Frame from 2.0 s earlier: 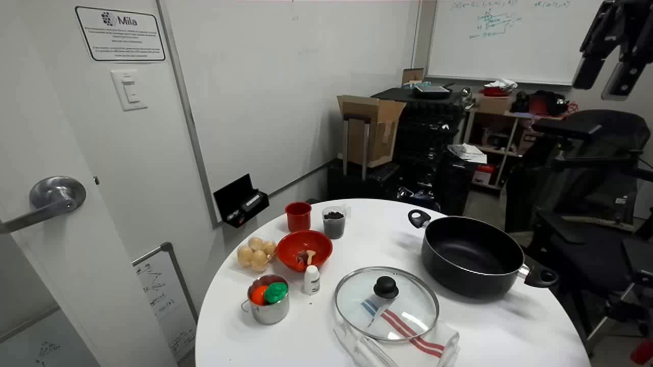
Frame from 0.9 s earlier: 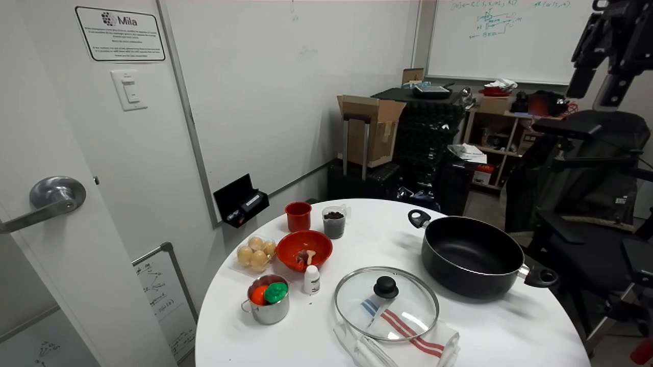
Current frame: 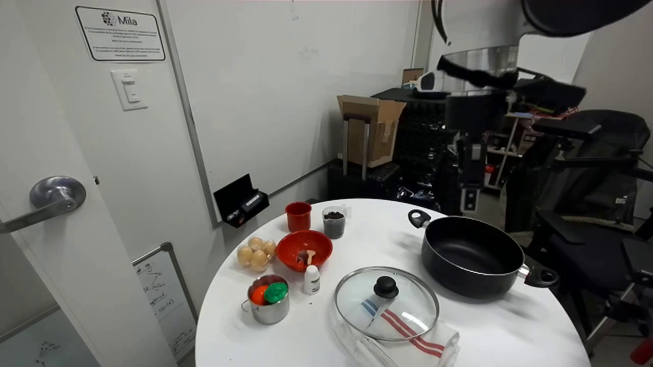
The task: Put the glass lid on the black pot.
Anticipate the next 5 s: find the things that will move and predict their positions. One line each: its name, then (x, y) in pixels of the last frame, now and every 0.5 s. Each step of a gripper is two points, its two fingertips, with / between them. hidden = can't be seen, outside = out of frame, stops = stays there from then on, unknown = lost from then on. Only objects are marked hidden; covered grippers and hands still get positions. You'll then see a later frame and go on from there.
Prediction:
glass lid with black knob: (387, 303) (387, 303) (387, 303) (387, 303) (387, 303) (387, 303) (388, 304) (387, 303) (380, 298) (381, 288) (393, 270)
gripper: (462, 189)/(466, 211) (432, 233)/(427, 258) (414, 255)/(405, 280) (400, 264)/(387, 286) (394, 270)/(379, 289) (393, 276)/(378, 296) (395, 281)/(384, 295) (392, 282)/(384, 292) (386, 277)/(378, 288) (387, 266)/(379, 278) (399, 249)/(390, 259)

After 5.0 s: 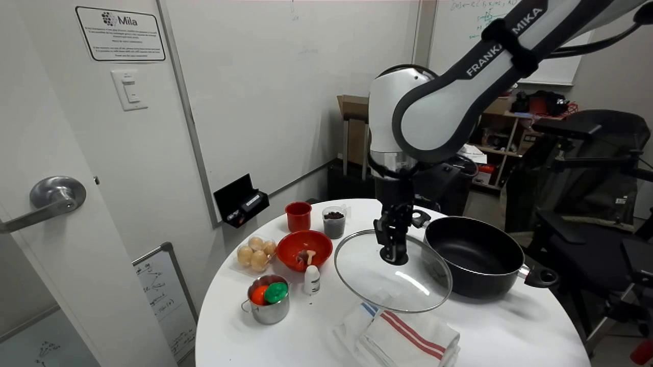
glass lid with black knob: (393, 270) (420, 261) (447, 252) (466, 243) (472, 236) (477, 233) (482, 236) (481, 238) (480, 240) (476, 242) (473, 242)
gripper: (399, 249)/(390, 259) (427, 237)/(415, 246) (456, 235)/(441, 239) (474, 230)/(458, 231) (482, 224)/(464, 223) (487, 221)/(468, 220) (492, 225)/(473, 223) (494, 228)/(474, 226) (490, 230)/(471, 228) (485, 232)/(466, 230) (483, 231)/(464, 229)

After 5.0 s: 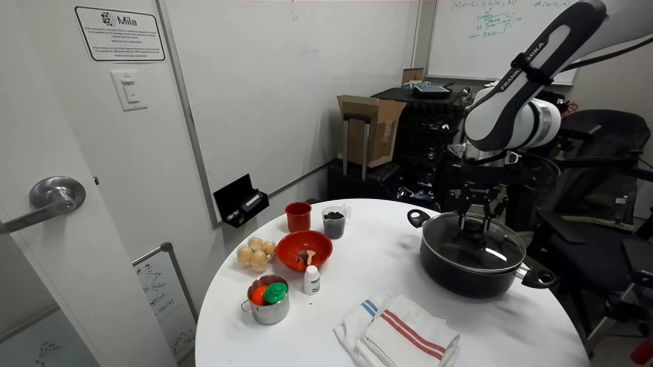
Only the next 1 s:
gripper: (483, 231)/(464, 229) (481, 231)/(462, 229) (486, 229)/(451, 224)

